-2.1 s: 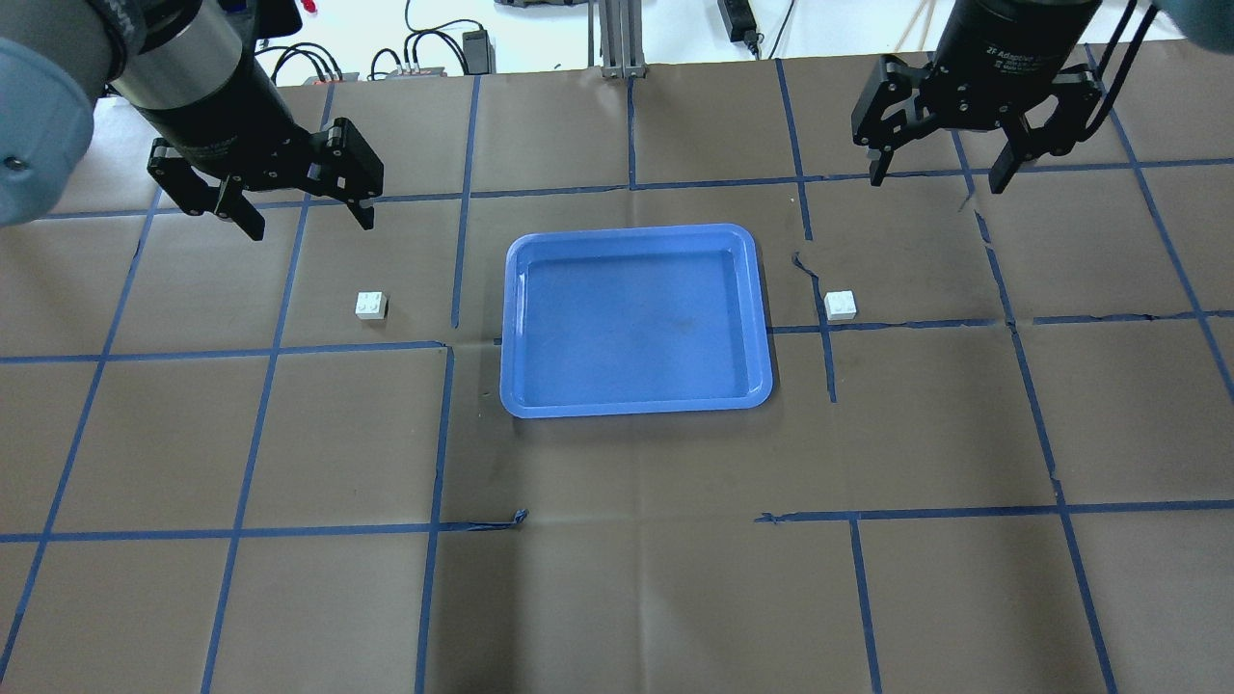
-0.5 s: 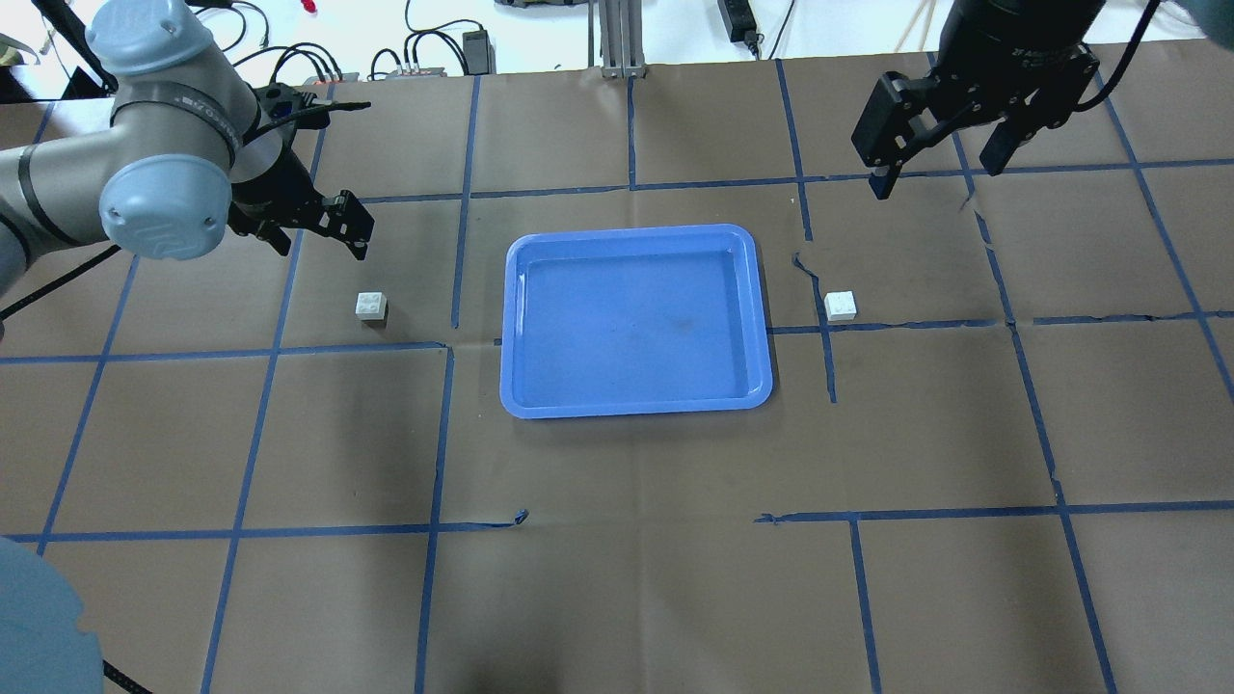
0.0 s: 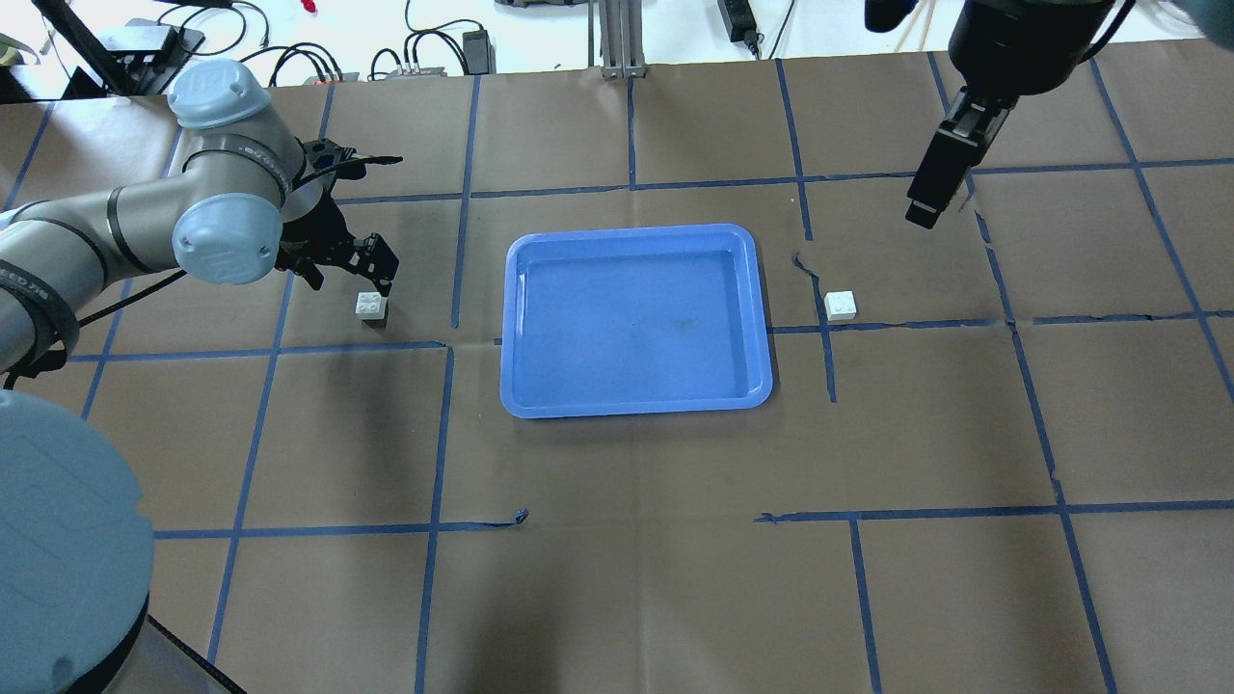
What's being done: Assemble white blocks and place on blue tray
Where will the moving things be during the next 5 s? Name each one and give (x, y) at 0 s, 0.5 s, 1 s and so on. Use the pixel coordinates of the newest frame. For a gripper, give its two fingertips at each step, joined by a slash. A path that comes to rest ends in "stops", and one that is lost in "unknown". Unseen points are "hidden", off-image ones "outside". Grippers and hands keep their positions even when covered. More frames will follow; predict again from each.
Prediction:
white block: (370, 307) (370, 307) (370, 307) (391, 283) (438, 270) (549, 295) (601, 316) (612, 332) stops
robot's left gripper: (322, 285)/(384, 290) (337, 307)/(393, 311) (348, 306)/(388, 309) (347, 283)/(370, 287) (432, 263)/(449, 279) (548, 284)/(554, 307) (593, 303)/(596, 327) (605, 316)/(608, 339) (606, 322)/(608, 345) (606, 314)/(609, 350) (589, 279)/(595, 339)
robot's right gripper: (919, 220)/(963, 153) (1020, 212)/(989, 133) (977, 222)/(946, 153) (910, 260)/(893, 194) (888, 297)/(876, 235) (871, 318)/(861, 258) (861, 326)/(851, 268) (858, 333)/(848, 276) (852, 322)/(845, 286) (850, 313)/(846, 286) (849, 312)/(845, 286)

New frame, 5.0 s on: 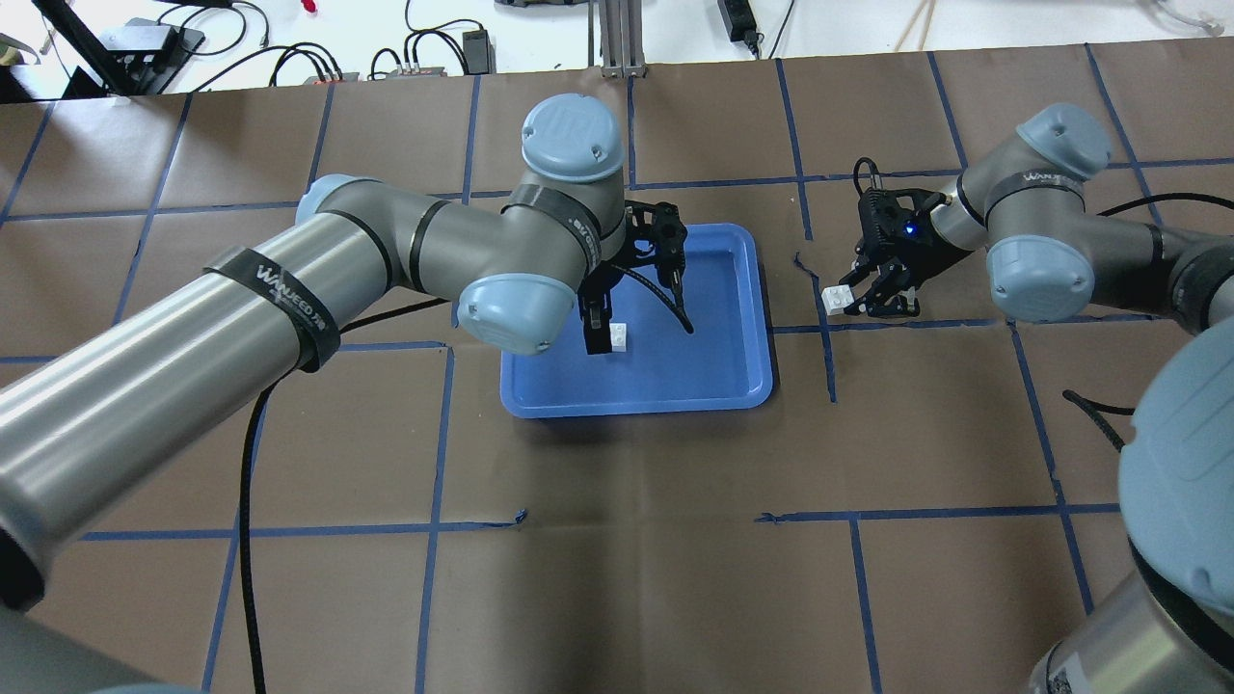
white block: (837, 299) (837, 283) (837, 266) (819, 254) (751, 258) (689, 281) (658, 303) (650, 317) (648, 335) stops
robot's left gripper: (592, 282)/(598, 342) (540, 236)/(547, 305) (479, 237)/(502, 314) (402, 226)/(486, 277) (372, 219)/(484, 210) (342, 210)/(454, 194) (244, 182)/(356, 173) (232, 196)/(341, 188) (257, 214)/(362, 208) (242, 214)/(346, 204) (236, 211)/(340, 205)
robot's right gripper: (849, 312)/(845, 286) (847, 311)/(843, 288) (849, 297)/(846, 275) (833, 265)/(833, 241) (755, 269)/(756, 245) (694, 295)/(694, 270) (664, 314)/(666, 290) (657, 329)/(658, 305) (657, 349)/(658, 326) stops

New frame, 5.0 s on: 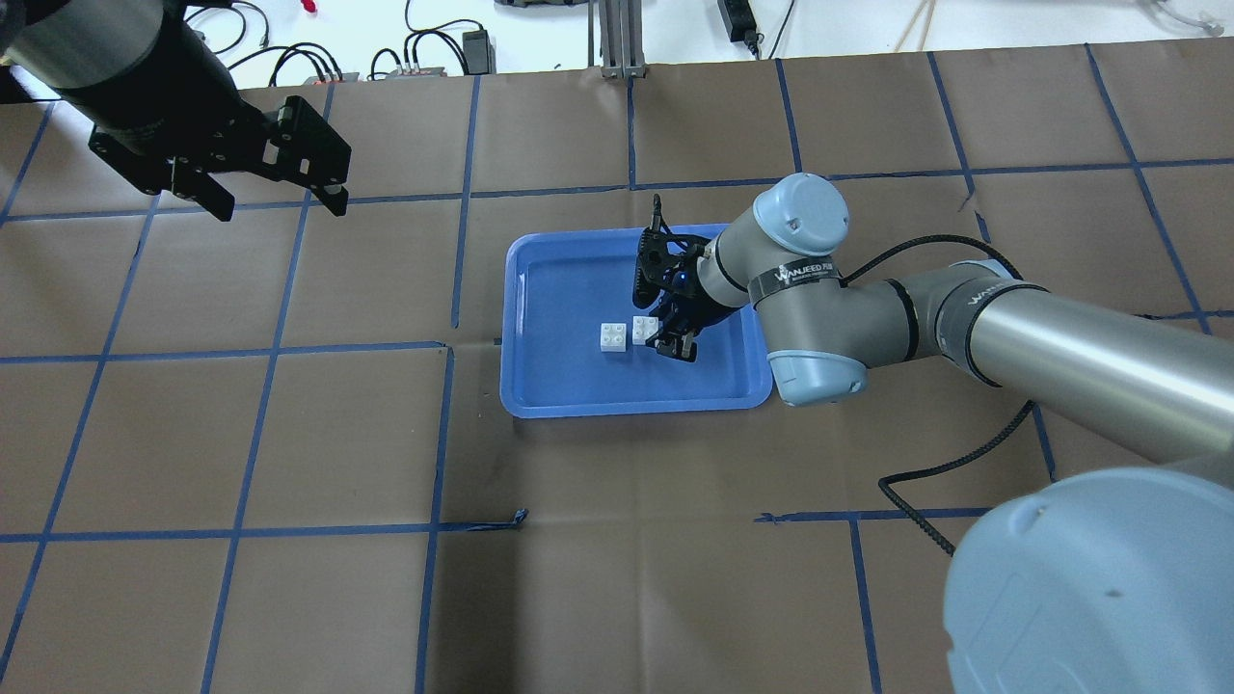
robot's right gripper: (653, 342)/(655, 319) (652, 344)/(654, 321) (648, 347)/(650, 324) (645, 350)/(647, 327) (645, 349)/(647, 326) (644, 350)/(647, 326) (644, 349)/(646, 326) (644, 356)/(651, 300) (653, 334)/(665, 274) (712, 310)/(729, 251) (786, 270)/(818, 215)

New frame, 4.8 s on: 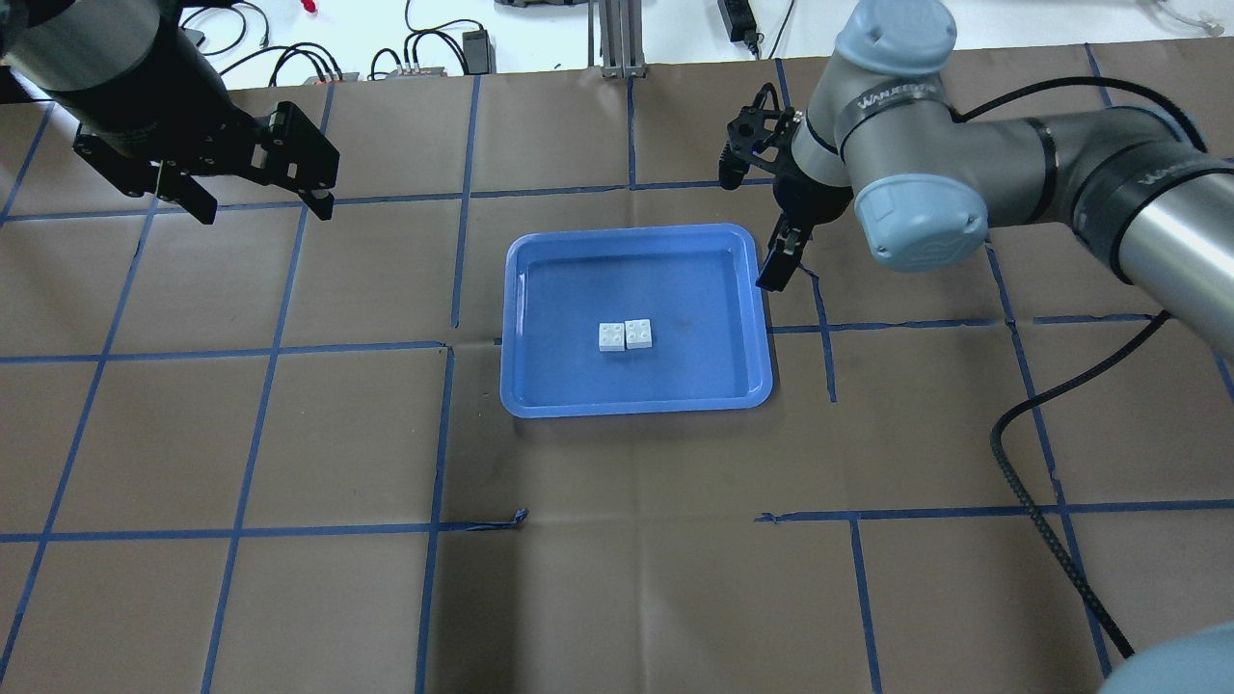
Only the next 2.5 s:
robot's right gripper: (763, 285)/(786, 227) (806, 251)/(854, 202) (857, 210)/(937, 177) (926, 172)/(1034, 163) (918, 167)/(1037, 177) (872, 180)/(984, 189)

